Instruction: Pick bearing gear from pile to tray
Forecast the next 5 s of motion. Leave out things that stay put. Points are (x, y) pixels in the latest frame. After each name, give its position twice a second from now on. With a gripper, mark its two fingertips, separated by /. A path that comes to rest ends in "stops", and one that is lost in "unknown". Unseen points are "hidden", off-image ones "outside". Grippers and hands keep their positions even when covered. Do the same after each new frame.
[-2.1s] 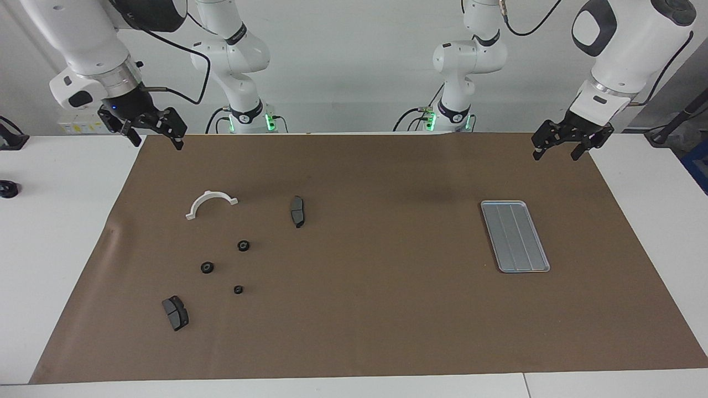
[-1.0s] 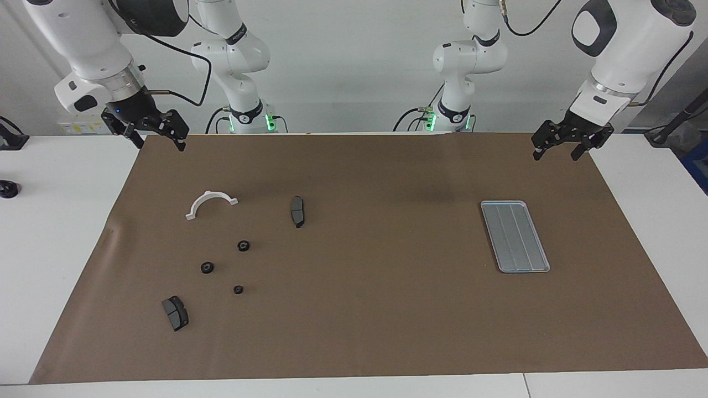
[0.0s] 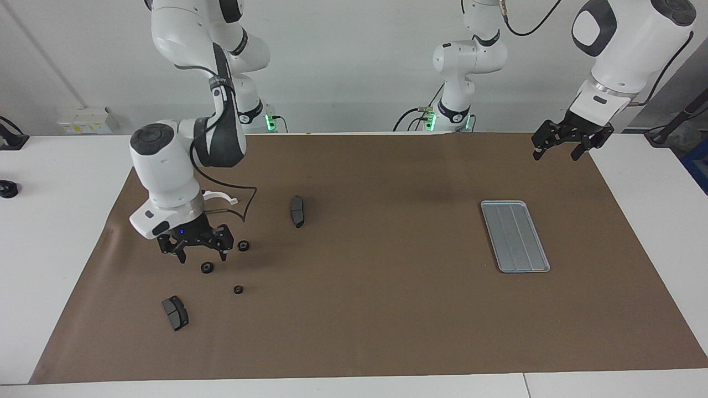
small black bearing gear: (238, 290) (238, 290) (238, 290) (238, 290) (238, 290) (237, 290) (291, 263) (355, 246) (367, 248) stops
robot's left gripper: (539, 157)/(574, 156) (539, 157)/(574, 156) (539, 157)/(574, 156) (539, 157)/(574, 156) (539, 157)/(574, 156) (539, 157)/(574, 156) (539, 157)/(574, 156) (534, 158)/(570, 158) (496, 169)/(532, 170) (444, 200)/(479, 201) (408, 220)/(441, 218)
robot's right gripper: (185, 260)/(222, 258) (217, 289)/(251, 286) (218, 292)/(250, 289) (223, 288)/(245, 286) (229, 288)/(241, 287) (231, 289)/(239, 288) (281, 261)/(289, 261) (354, 242)/(361, 242) (363, 247)/(370, 247) (348, 247)/(376, 247) (253, 257)/(288, 257)

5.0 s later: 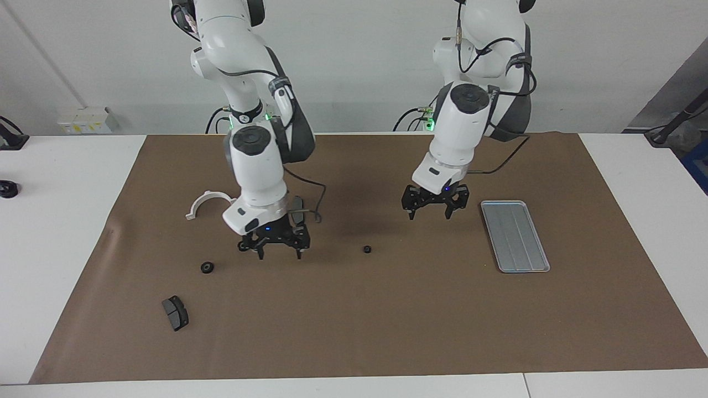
small black bearing gear: (367, 249) (367, 249) (367, 249) (367, 249) (367, 249) (374, 247) (400, 245) (468, 249) (504, 257) (509, 261) (511, 262)
black bearing gear: (207, 268) (207, 268) (207, 268) (207, 268) (207, 268) (207, 268) (216, 265) (261, 253) (333, 246) (359, 256) (362, 258)
robot's left gripper: (412, 218)/(446, 217) (370, 239)/(401, 237) (361, 252)/(388, 251) (361, 253)/(386, 253) (358, 251)/(379, 251) (366, 252)/(374, 252) (395, 246)/(403, 245) (469, 251)/(477, 249) (504, 259)/(512, 258) (509, 263)/(516, 261) (503, 263)/(529, 259)
robot's right gripper: (262, 257)/(297, 257) (189, 263)/(224, 258) (189, 274)/(223, 268) (190, 271)/(223, 265) (192, 271)/(219, 265) (201, 270)/(213, 267) (201, 271)/(214, 268) (255, 254)/(268, 253) (334, 248)/(346, 249) (356, 259)/(367, 260) (356, 258)/(368, 259)

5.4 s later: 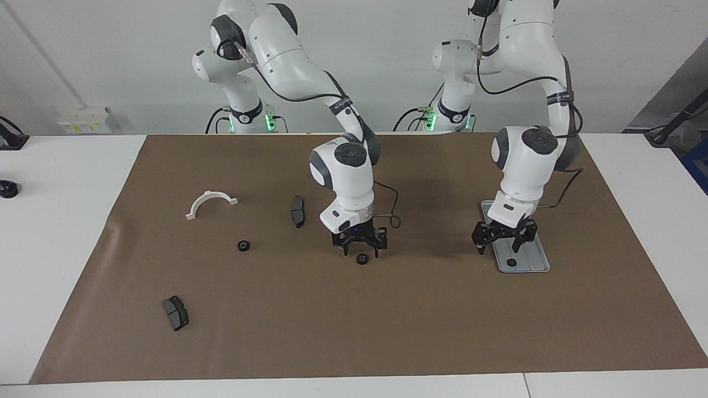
black bearing gear: (362, 259) (362, 259) (362, 259) (362, 259) (362, 259) (362, 259) (370, 258) (415, 242) (475, 240) (500, 237) (501, 232)
black bearing gear: (243, 245) (243, 245) (243, 245) (243, 245) (243, 245) (243, 245) (244, 245) (246, 243) (268, 241) (334, 243) (367, 256)
robot's left gripper: (484, 253)/(515, 251) (432, 246)/(464, 244) (380, 247)/(412, 244) (361, 249)/(393, 247) (346, 259)/(376, 258) (347, 263)/(371, 262) (361, 262)/(373, 262) (407, 247)/(419, 245) (472, 245)/(484, 243) (499, 240)/(509, 238) (497, 233)/(513, 231)
robot's right gripper: (348, 255)/(374, 257) (301, 258)/(334, 260) (227, 246)/(260, 241) (228, 255)/(258, 243) (230, 250)/(259, 237) (234, 249)/(256, 239) (238, 247)/(249, 242) (240, 246)/(251, 242) (265, 241)/(277, 240) (330, 241)/(342, 242) (362, 256)/(374, 256)

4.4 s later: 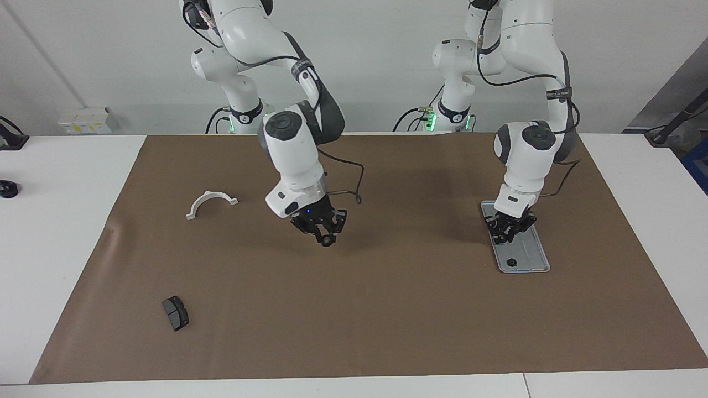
black bearing gear: (326, 240) (367, 255) (366, 261) (366, 261) (366, 261) (366, 261) (366, 261) (366, 261) (367, 261) (378, 259) (419, 253)
robot's left gripper: (498, 243)/(509, 241) (499, 234)/(512, 232) (498, 228)/(529, 225) (473, 231)/(506, 230) (403, 243)/(435, 240) (367, 252)/(397, 248) (355, 261)/(384, 259) (353, 265)/(379, 264) (355, 266)/(377, 264) (365, 262)/(376, 261) (414, 257)/(426, 255)
robot's right gripper: (318, 240)/(330, 240) (361, 255)/(373, 255) (358, 258)/(375, 259) (304, 271)/(336, 274) (210, 247)/(245, 251) (141, 206)/(177, 210) (124, 149)/(162, 152) (132, 149)/(172, 152) (139, 147)/(179, 150) stops

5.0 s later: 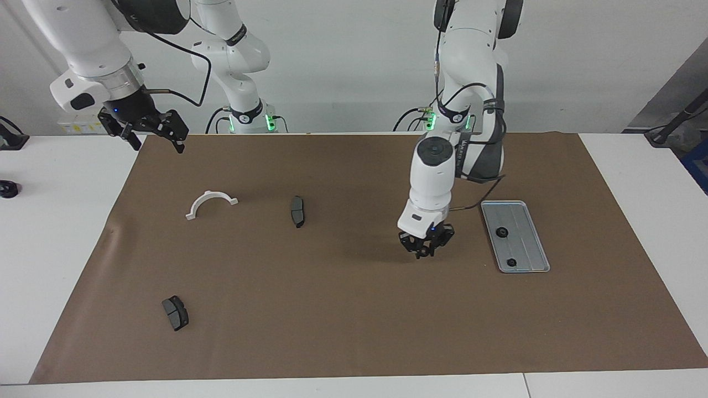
black bearing gear: (423, 252) (489, 246) (520, 245) stops
robot's left gripper: (418, 256)/(430, 254) (493, 245)/(505, 243) (520, 251)/(531, 249) (523, 249)/(535, 247) (515, 247)/(545, 243) (510, 220)/(543, 218) (552, 189)/(589, 187) (565, 168)/(601, 167) (562, 159)/(598, 159) (560, 153)/(596, 153) (559, 152)/(595, 152)

